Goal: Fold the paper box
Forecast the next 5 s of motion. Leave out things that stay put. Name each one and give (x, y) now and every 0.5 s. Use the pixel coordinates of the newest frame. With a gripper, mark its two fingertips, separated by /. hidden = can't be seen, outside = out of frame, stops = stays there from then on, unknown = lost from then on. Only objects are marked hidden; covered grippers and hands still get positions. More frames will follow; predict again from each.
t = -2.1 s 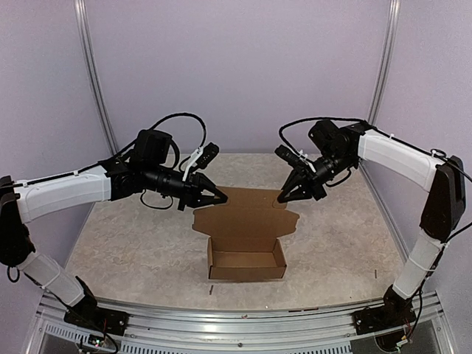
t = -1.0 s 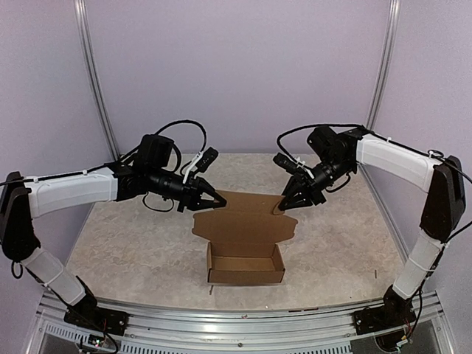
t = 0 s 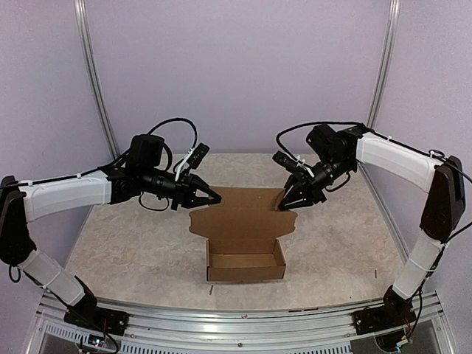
brown cardboard box: (244, 234) (244, 236) (246, 237) (251, 238) (257, 242) (258, 253) (256, 254) (256, 245) (258, 247) (252, 243) (254, 245)
robot's left gripper: (220, 199)/(220, 199) (221, 203)/(221, 203) (218, 199)/(220, 206) (205, 214)/(212, 226) (217, 228)/(217, 229) (220, 245)/(220, 246) (218, 242)/(219, 242) (221, 229)/(222, 229) (204, 210)/(219, 222) (200, 219)/(209, 230) (210, 220)/(216, 234)
robot's right gripper: (280, 208)/(277, 205) (276, 205)/(275, 205) (277, 207)/(277, 206) (283, 204)/(282, 204) (293, 211)/(287, 195) (275, 225)/(267, 204) (270, 224)/(270, 224) (268, 216)/(268, 215) (271, 218)/(271, 217) (270, 215)/(270, 215) (269, 212)/(269, 212)

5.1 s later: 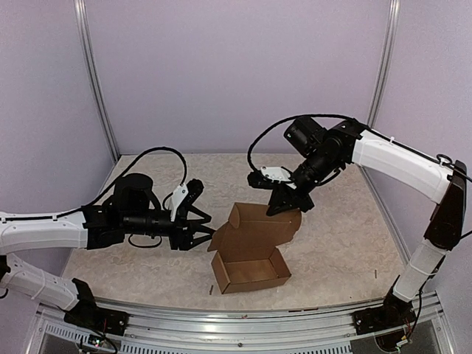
brown cardboard box: (254, 246) (257, 249) (260, 253) (263, 257) (250, 249) (243, 224) (251, 217) (266, 197) (266, 187) (265, 194) (267, 196)
robot's left gripper: (211, 220)/(217, 234) (220, 227)/(224, 241) (235, 238)/(236, 244) (241, 245)/(241, 245) (220, 236)/(221, 237) (210, 215)/(211, 216) (221, 212)/(221, 212) (242, 194)/(242, 195) (242, 183)/(243, 183) (235, 183)/(236, 183) (236, 182)/(236, 183)
robot's right gripper: (269, 213)/(269, 212) (268, 216)/(268, 215) (274, 224)/(274, 224) (277, 228)/(276, 226) (307, 194)/(305, 181) (296, 202)/(294, 189) (283, 191)/(283, 186) (285, 174)/(286, 173) (306, 168)/(311, 166) (308, 170)/(310, 166) (302, 190)/(297, 180)

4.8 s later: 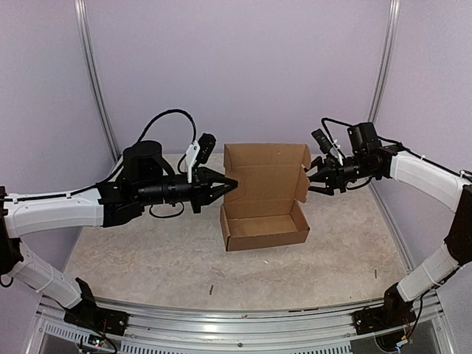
brown cardboard box: (265, 196) (269, 195) (267, 196) (266, 196) (266, 196) (266, 197) (267, 199) (267, 197) (274, 196) (281, 196) (284, 197)
robot's left gripper: (235, 182)/(236, 183) (238, 184)/(239, 184) (239, 185)/(240, 186) (234, 184)/(234, 185) (235, 182)/(235, 183) (236, 183)/(236, 184) (238, 186)/(238, 186) (236, 177)/(240, 184) (159, 167)/(189, 170) (138, 174)/(167, 181) (129, 160)/(157, 160)
robot's right gripper: (301, 186)/(297, 177) (301, 192)/(293, 182) (307, 186)/(299, 175) (322, 175)/(319, 170) (307, 183)/(303, 176) (308, 191)/(300, 180) (298, 190)/(292, 184) (290, 187)/(289, 187) (303, 185)/(303, 184) (308, 182)/(308, 181) (308, 187)/(308, 187)

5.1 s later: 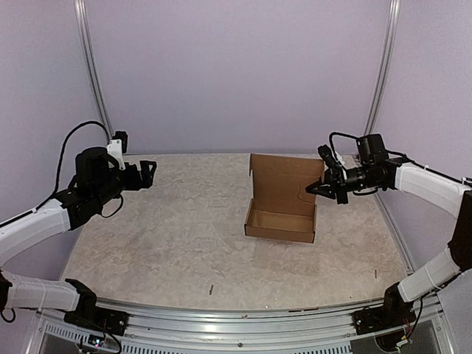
brown cardboard box: (284, 198) (285, 200) (286, 206) (285, 211) (281, 214) (277, 219) (272, 226) (267, 235) (262, 243) (262, 244) (265, 252)
robot's left gripper: (129, 165)/(155, 164) (152, 166)/(176, 171) (170, 174)/(195, 177) (229, 186)/(237, 203) (247, 202)/(248, 211) (251, 208)/(251, 209) (240, 222)/(240, 222) (240, 228)/(240, 229) (234, 234)/(236, 244) (217, 237)/(222, 253) (206, 246)/(213, 260)
robot's right gripper: (308, 188)/(308, 188) (308, 190)/(308, 190) (309, 196)/(309, 196) (308, 199)/(308, 198) (305, 203)/(304, 202) (306, 208)/(302, 199) (324, 196)/(318, 174) (292, 210)/(287, 191) (285, 213)/(282, 196) (277, 211)/(274, 193) (273, 230)/(272, 223)

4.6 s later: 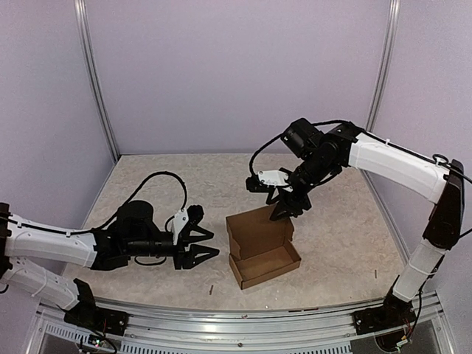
brown cardboard box: (262, 244) (265, 254) (264, 240) (260, 234) stops
robot's left gripper: (213, 236)/(218, 252) (207, 246)/(214, 260) (205, 243)/(214, 254) (189, 227)/(201, 236) (183, 227)/(196, 235) (198, 187)/(215, 194) (223, 182)/(236, 187) (231, 196)/(238, 199) (231, 196)/(236, 197) (225, 196)/(236, 200) (227, 200)/(235, 203)
robot's right gripper: (272, 219)/(269, 204) (276, 230)/(275, 226) (274, 214)/(274, 212) (269, 213)/(269, 209) (267, 230)/(269, 213) (258, 220)/(262, 196) (264, 215)/(268, 189) (300, 213)/(302, 185) (302, 240)/(299, 213) (296, 238)/(294, 211) (297, 240)/(294, 214)

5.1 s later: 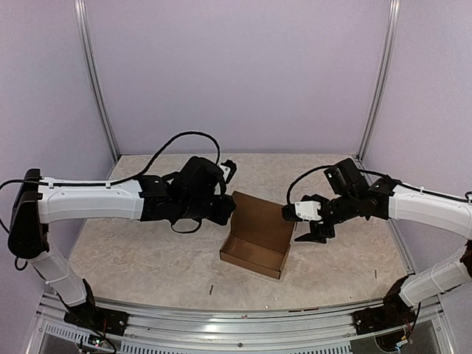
brown cardboard box: (259, 235) (261, 237) (263, 239) (261, 255) (258, 272) (257, 267) (254, 262) (248, 251) (250, 264) (254, 270) (257, 277)
robot's left gripper: (228, 204)/(235, 207) (233, 203)/(233, 203) (237, 205)/(237, 205) (238, 221)/(238, 221) (224, 251)/(225, 251) (229, 239)/(229, 239) (225, 236)/(225, 236) (221, 216)/(221, 217) (219, 231)/(219, 231) (219, 242)/(219, 242) (217, 262)/(217, 262)
robot's right gripper: (296, 239)/(294, 214) (294, 237)/(293, 213) (296, 242)/(293, 218) (296, 256)/(291, 232) (298, 268)/(291, 242) (295, 263)/(285, 227) (290, 218)/(289, 183) (295, 199)/(301, 172) (276, 202)/(280, 175) (270, 223)/(270, 194) (270, 248)/(261, 215)

